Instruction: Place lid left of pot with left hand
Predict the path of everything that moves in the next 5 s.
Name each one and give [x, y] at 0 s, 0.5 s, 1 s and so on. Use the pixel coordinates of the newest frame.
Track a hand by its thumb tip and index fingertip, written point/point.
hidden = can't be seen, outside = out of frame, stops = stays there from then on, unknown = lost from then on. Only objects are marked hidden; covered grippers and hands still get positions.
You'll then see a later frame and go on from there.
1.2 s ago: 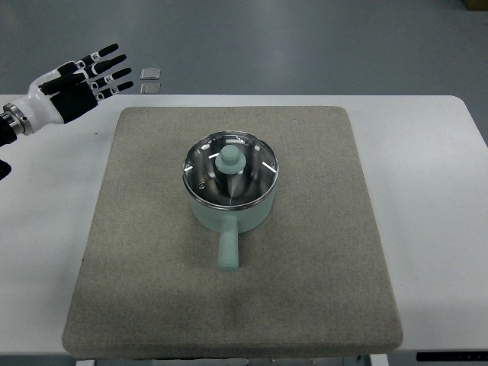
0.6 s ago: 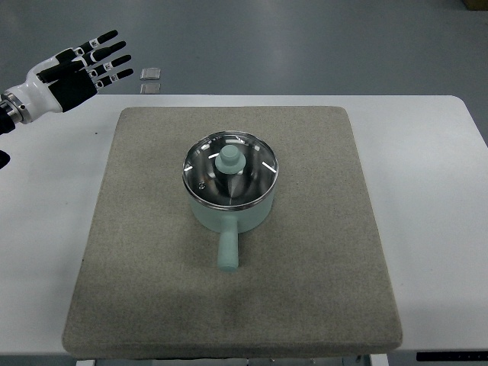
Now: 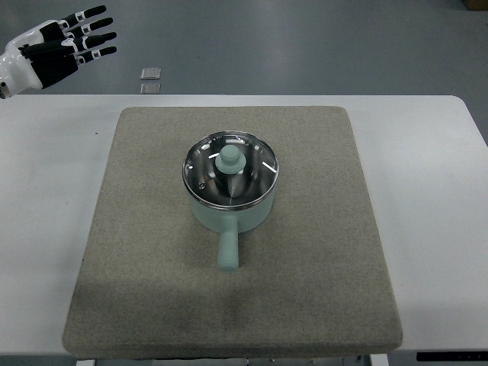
glass lid with mint green knob: [230, 169] [230, 169] [230, 169] [230, 169] [230, 169] [230, 169] [230, 169] [230, 169] [230, 169] [230, 162] [201, 124]
black and white robot left hand: [104, 39]/[105, 8] [138, 83]/[159, 33] [169, 120]/[213, 54] [200, 152]/[262, 107] [212, 167]/[276, 137] [213, 170]/[273, 147] [216, 170]/[264, 152] [218, 167]/[253, 156] [220, 163]/[242, 158] [221, 153]/[241, 149] [192, 117]/[212, 110]

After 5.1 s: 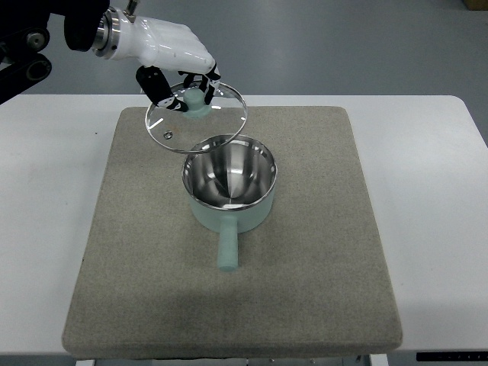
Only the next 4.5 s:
glass lid with mint green knob: [196, 117] [167, 132] [139, 147] [139, 154] [145, 159] [150, 163] stops
black and white robot left hand: [186, 110]/[207, 103] [158, 127]/[177, 119] [130, 145]/[147, 136] [136, 141]/[149, 116] [149, 134]/[160, 88] [155, 122]/[160, 64] [132, 97]/[125, 56] [112, 74]/[106, 46] [97, 67]/[98, 49] [99, 71]/[103, 56]

